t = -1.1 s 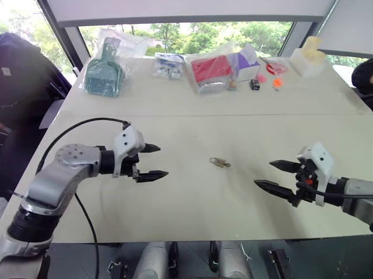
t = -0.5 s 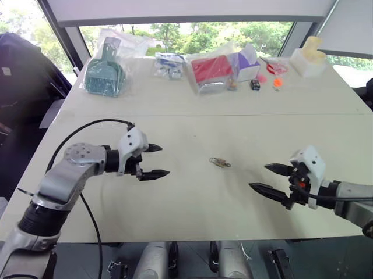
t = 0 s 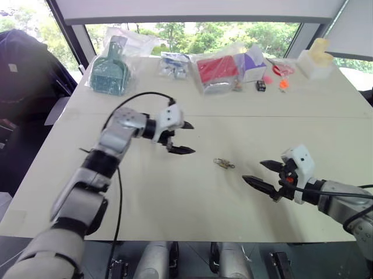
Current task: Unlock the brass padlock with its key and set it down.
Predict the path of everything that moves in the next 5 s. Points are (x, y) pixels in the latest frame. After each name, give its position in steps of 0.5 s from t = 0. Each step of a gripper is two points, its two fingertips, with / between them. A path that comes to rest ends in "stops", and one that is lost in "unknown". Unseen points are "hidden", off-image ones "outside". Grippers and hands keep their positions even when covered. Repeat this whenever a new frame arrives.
brass padlock: (222, 163) (223, 164) (223, 164) (217, 157) (207, 135) (211, 130) (213, 128) (213, 126) (212, 119) stops
small padlock key: (231, 166) (233, 167) (233, 167) (226, 159) (217, 136) (222, 128) (224, 127) (224, 124) (222, 117) (223, 122) (226, 122)
left gripper: (194, 128)/(196, 151) (215, 142)/(214, 160) (221, 154)/(221, 166) (220, 155)/(219, 163) (211, 132)/(211, 142) (216, 124)/(216, 136) (218, 123)/(218, 134) (219, 119)/(218, 131) (217, 112)/(214, 123) (217, 116)/(214, 127) (220, 115)/(217, 127)
right gripper: (259, 162)/(242, 176) (263, 167)/(243, 179) (267, 169)/(244, 178) (263, 164)/(240, 172) (243, 139)/(224, 140) (228, 126)/(220, 127) (224, 124)/(222, 126) (224, 121)/(222, 123) (222, 115)/(220, 117) (234, 119)/(224, 122) (229, 120)/(216, 124)

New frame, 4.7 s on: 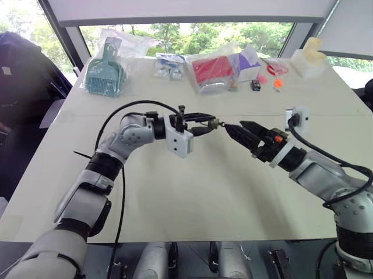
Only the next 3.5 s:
brass padlock: (210, 123) (217, 120) (218, 119) (218, 119) (215, 120) (211, 121) (209, 147) (209, 163)
small padlock key: (221, 124) (229, 121) (230, 121) (230, 121) (227, 123) (222, 126) (220, 150) hidden
left gripper: (216, 117)/(213, 128) (223, 114)/(219, 126) (211, 116)/(210, 137) (203, 106)/(207, 130) (206, 98)/(212, 122) (207, 93)/(216, 115) (187, 135)/(193, 156) (181, 151)/(187, 171)
right gripper: (240, 122)/(224, 124) (221, 119)/(212, 124) (220, 120)/(214, 123) (218, 120)/(215, 122) (214, 121)/(211, 123) (210, 124)/(207, 127) (209, 149)/(206, 152) (210, 163)/(207, 166)

